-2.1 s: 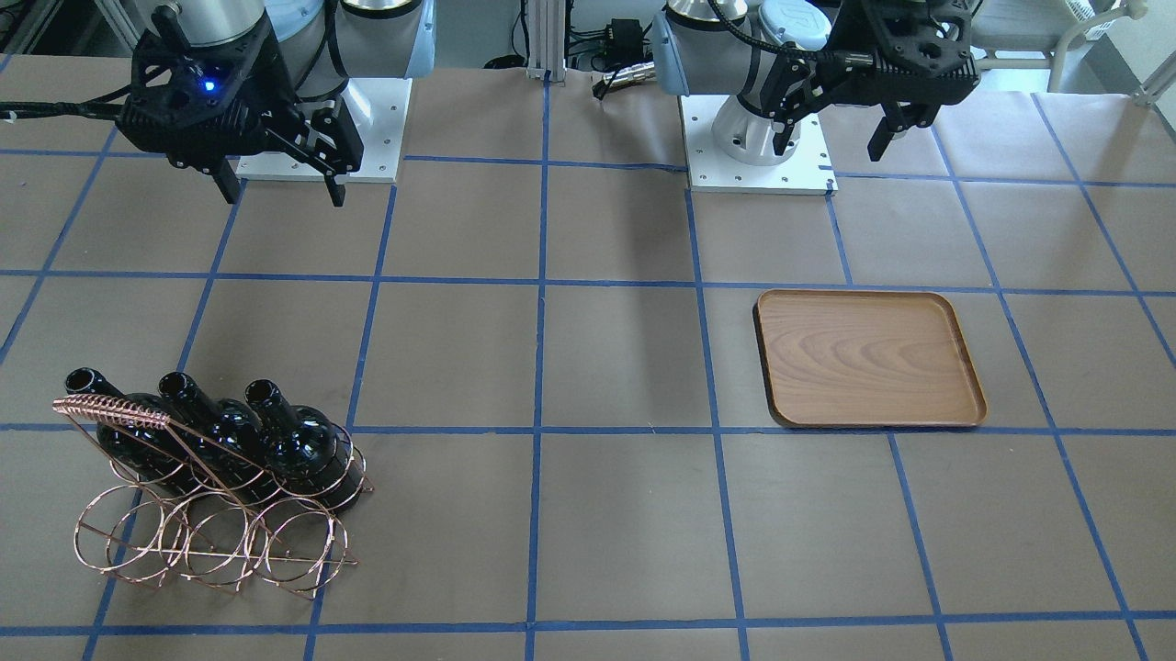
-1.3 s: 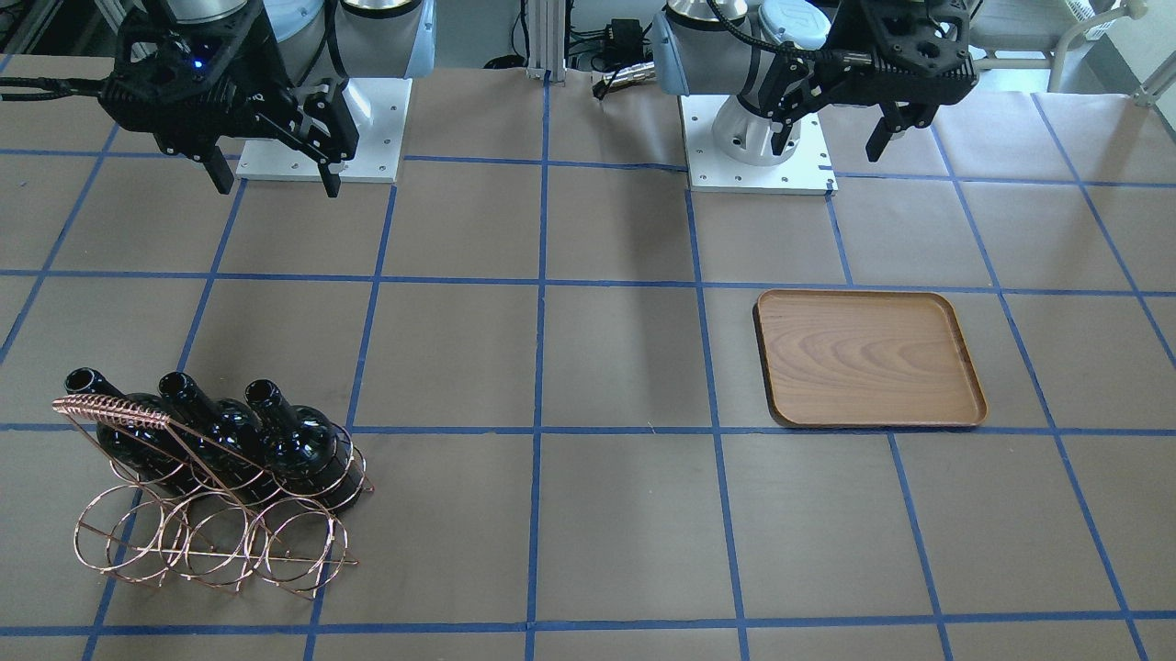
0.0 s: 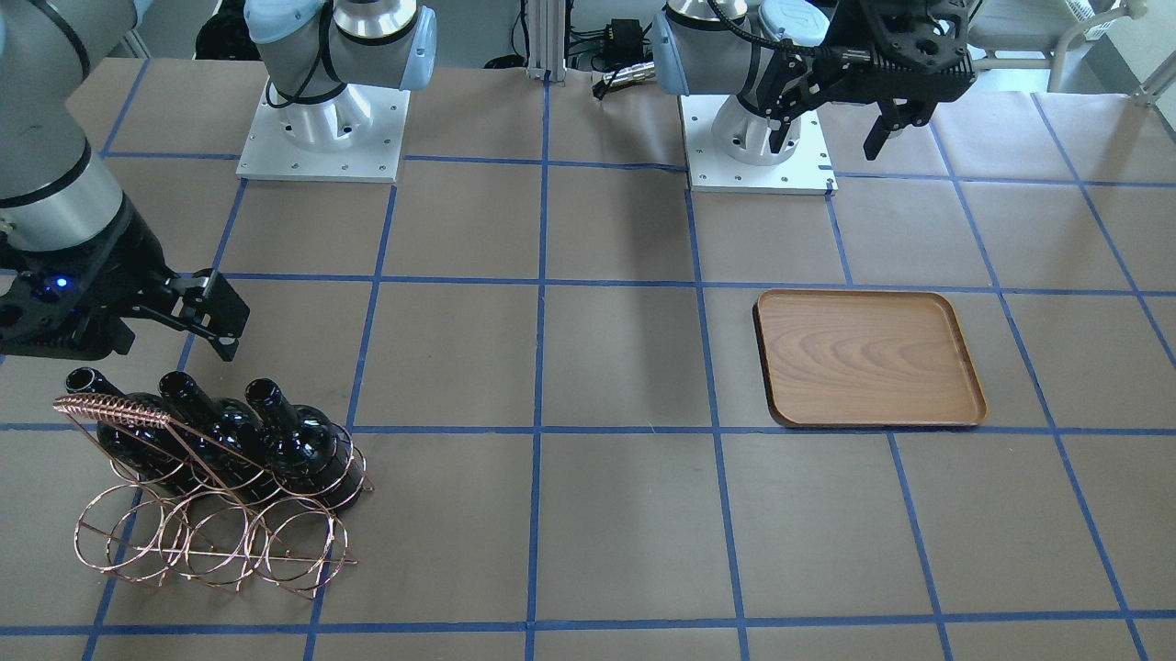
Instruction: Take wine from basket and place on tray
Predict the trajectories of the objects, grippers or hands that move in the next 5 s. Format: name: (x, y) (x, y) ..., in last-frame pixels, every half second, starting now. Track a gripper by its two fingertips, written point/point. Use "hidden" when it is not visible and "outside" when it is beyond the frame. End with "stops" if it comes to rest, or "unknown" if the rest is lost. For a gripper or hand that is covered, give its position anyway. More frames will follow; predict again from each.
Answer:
dark wine bottle: (224, 433) (224, 433) (224, 433) (216, 420) (195, 360) (363, 339) (531, 317) (631, 312) (684, 319) stops
robot's left gripper: (862, 157)/(776, 151) (861, 157)/(775, 150) (862, 157)/(775, 150) (863, 157)/(776, 150) (869, 156)/(781, 150) (903, 161)/(813, 152) (970, 176)/(882, 167) (992, 181)/(906, 163) (995, 181)/(909, 163) (994, 184)/(908, 166) (954, 181)/(869, 169)
robot's right gripper: (229, 351)/(132, 344) (219, 390)/(133, 381) (220, 404)/(155, 398) (206, 403)/(173, 400) (147, 283)/(108, 279) (338, 204)/(303, 201) (546, 244)/(517, 238) (673, 270)/(647, 261) (710, 276)/(685, 267) (730, 275)/(664, 252) (627, 246)/(545, 225)

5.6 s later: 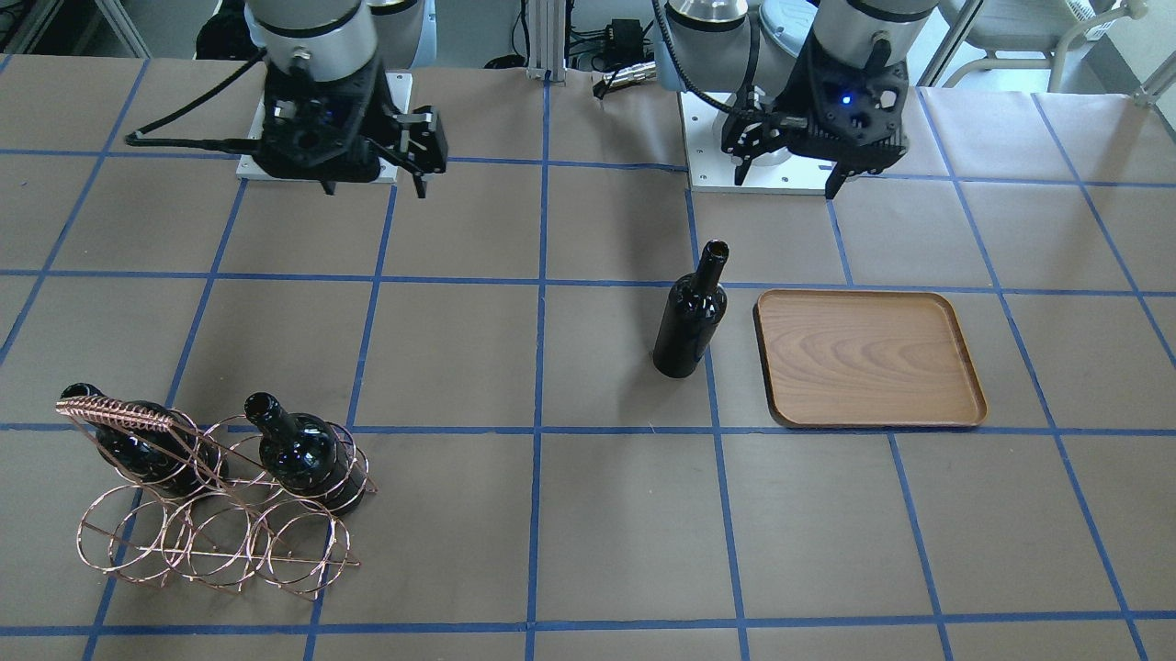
robot's left gripper: (820, 196)/(738, 183) (768, 228)/(691, 215) (747, 252)/(673, 238) (735, 265)/(672, 253) (723, 269)/(680, 261) (700, 268)/(700, 268) (715, 268)/(689, 264) (741, 266)/(671, 253) (737, 272)/(670, 259) (721, 273)/(681, 265) (715, 272)/(691, 268)
robot's right gripper: (416, 193)/(332, 188) (321, 218)/(236, 213) (314, 240)/(217, 232) (350, 242)/(252, 234) (350, 240)/(251, 232) (351, 231)/(252, 223) (352, 231)/(254, 223) (353, 231)/(254, 223) (353, 233)/(254, 225) (352, 244)/(256, 235) (372, 236)/(280, 229)

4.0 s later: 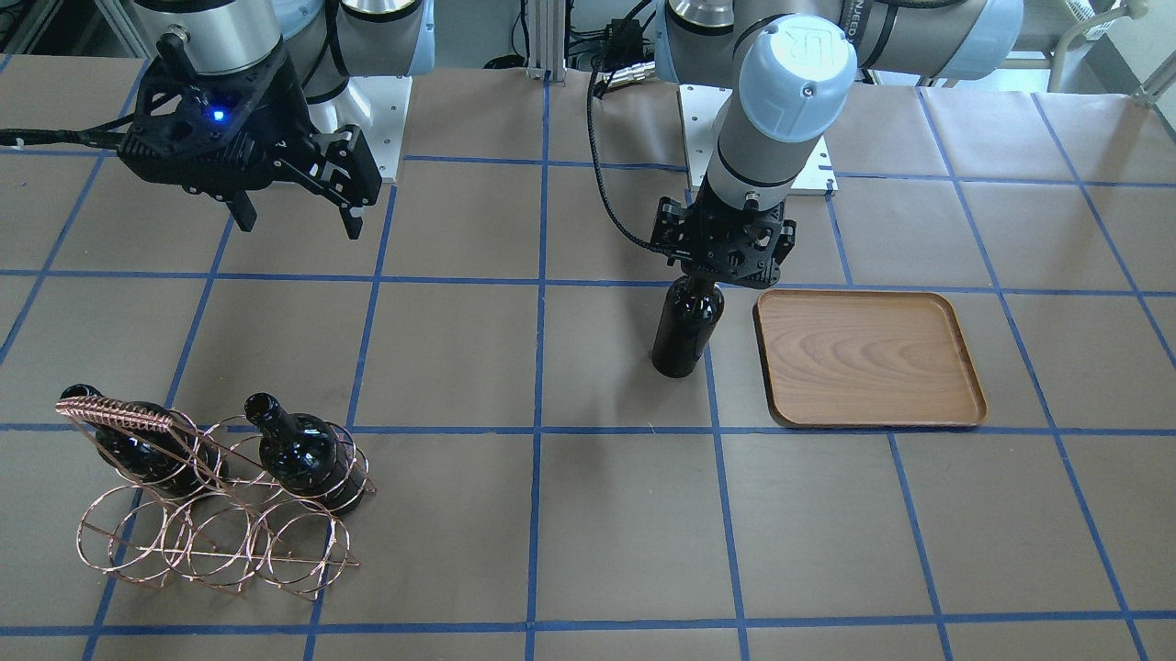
dark wine bottle: (689, 319) (696, 319) (704, 318) (749, 318) (833, 319) (917, 319) (914, 325) (908, 331) stops
robot's left gripper: (737, 272)/(670, 260) (719, 273)/(682, 266) (716, 272)/(692, 268) (769, 263)/(743, 259) (902, 265)/(875, 259) (973, 267)/(948, 260) (967, 277)/(943, 269) (962, 282)/(938, 274) (964, 283)/(935, 274) (1002, 255)/(927, 237) (986, 198)/(903, 200)
robot's right gripper: (353, 233)/(255, 225) (352, 245)/(256, 235) (374, 234)/(283, 228) (376, 195)/(280, 189) (377, 213)/(282, 207) (372, 233)/(277, 227) (354, 253)/(254, 245) (330, 267)/(227, 256) (321, 194)/(214, 182) (333, 183)/(224, 181) (326, 221)/(224, 218)

